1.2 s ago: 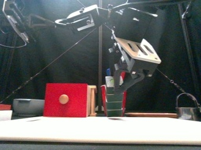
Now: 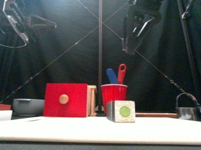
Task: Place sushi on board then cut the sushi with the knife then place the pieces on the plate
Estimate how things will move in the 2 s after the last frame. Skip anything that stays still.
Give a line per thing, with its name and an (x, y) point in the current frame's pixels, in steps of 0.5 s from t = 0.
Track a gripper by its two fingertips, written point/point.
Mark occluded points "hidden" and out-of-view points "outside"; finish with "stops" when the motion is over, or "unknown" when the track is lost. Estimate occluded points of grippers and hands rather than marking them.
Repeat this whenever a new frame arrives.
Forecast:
left gripper: (56, 24)/(56, 27) (57, 25)/(56, 28) (56, 28)/(56, 31) (56, 31)/(55, 34) (56, 33)/(55, 36)
right gripper: (124, 51)/(132, 54) (128, 45)/(131, 46) (128, 57)/(130, 58) (125, 66)/(126, 67) (123, 73)/(124, 76)

